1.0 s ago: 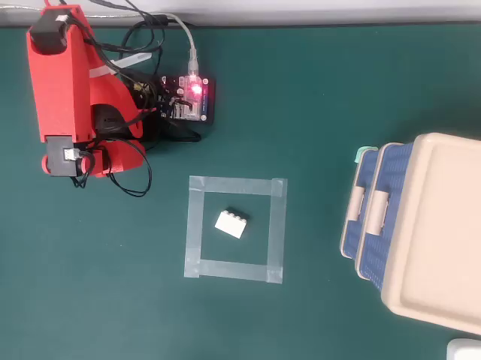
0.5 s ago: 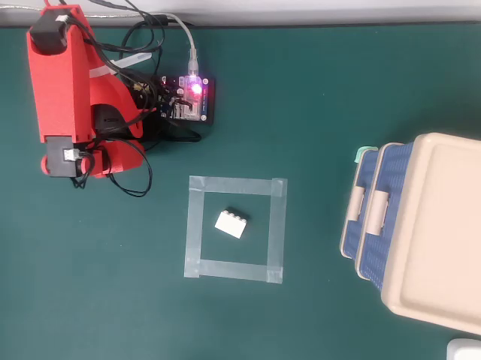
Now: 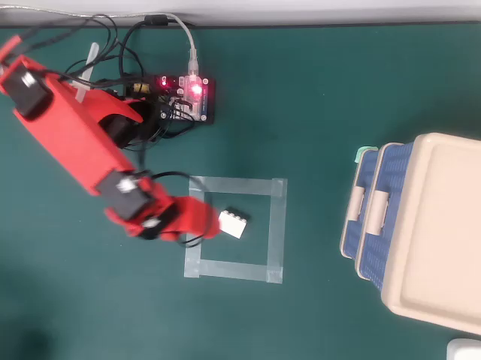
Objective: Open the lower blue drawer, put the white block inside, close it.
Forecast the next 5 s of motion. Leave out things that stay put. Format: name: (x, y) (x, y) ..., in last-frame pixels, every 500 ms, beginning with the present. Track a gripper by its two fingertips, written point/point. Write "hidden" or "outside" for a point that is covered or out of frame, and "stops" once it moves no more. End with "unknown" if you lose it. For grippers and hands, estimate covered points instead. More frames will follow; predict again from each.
white block: (231, 224) (231, 224) (231, 224) (231, 224) (231, 224) (231, 224) (231, 224) (231, 225) (231, 227) (229, 237) (282, 236)
lower blue drawer: (398, 212) (398, 212) (398, 212) (398, 212) (360, 205) (334, 202) stops
gripper: (198, 229)/(219, 226) (306, 203)/(320, 196) (359, 201)/(367, 192) (363, 199)/(367, 196) (318, 206)/(320, 205) (275, 209)/(281, 207) (208, 235)/(222, 216) (225, 238)/(235, 220) (228, 233)/(236, 218) (229, 236)/(236, 226) (297, 223)/(308, 217)

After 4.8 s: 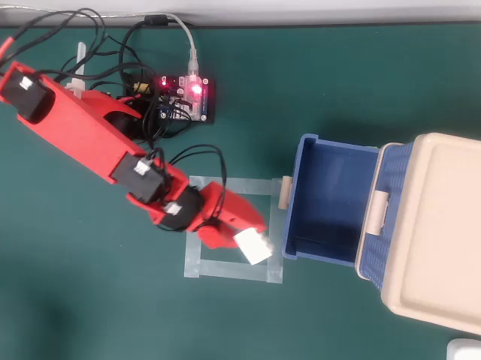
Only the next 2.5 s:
white block: (254, 245) (323, 221) (339, 202) (351, 187) hidden hidden
lower blue drawer: (334, 202) (334, 202) (338, 202) (363, 206) (395, 212) (398, 212)
gripper: (256, 237)/(266, 229) (321, 209)/(333, 202) (256, 189)/(276, 179) (291, 202)/(313, 198) (326, 215)/(350, 214) (126, 239)/(150, 238)

